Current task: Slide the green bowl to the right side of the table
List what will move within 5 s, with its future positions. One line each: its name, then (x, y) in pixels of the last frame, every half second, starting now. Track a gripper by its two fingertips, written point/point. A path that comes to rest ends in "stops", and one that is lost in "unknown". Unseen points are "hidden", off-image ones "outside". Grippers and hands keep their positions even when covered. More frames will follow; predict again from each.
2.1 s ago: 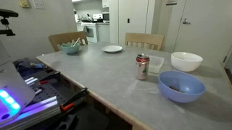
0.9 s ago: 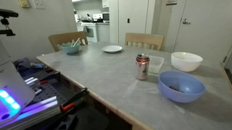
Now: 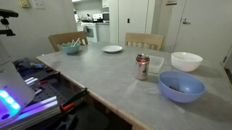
gripper: outside outside (78, 9)/(64, 12) (77, 11)/(64, 14) (79, 20)/(69, 19) (70, 28)/(59, 28) (77, 35)/(65, 36) (77, 37)/(65, 37) (79, 43)/(67, 43) (80, 45)/(70, 45) (81, 47)/(71, 47)

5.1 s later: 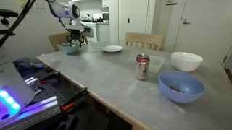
green bowl with utensils: (71, 49) (71, 49) (73, 48) (81, 48) (95, 50) (102, 50) (105, 48) (107, 47) (112, 48) (120, 50) (124, 50)
gripper: (81, 47)/(72, 47) (82, 48)/(78, 48) (82, 47)/(82, 47) (89, 47)/(89, 47) (104, 49)/(103, 49) (113, 51)/(113, 51) (113, 51)/(113, 51) (111, 50)/(111, 50) (115, 50)/(115, 50) (126, 53)/(125, 53) (126, 53)/(126, 53)

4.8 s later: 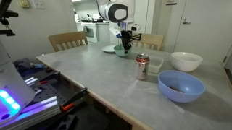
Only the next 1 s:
gripper: (126, 53)/(126, 53) (129, 53)/(128, 52) (131, 53)/(129, 51)

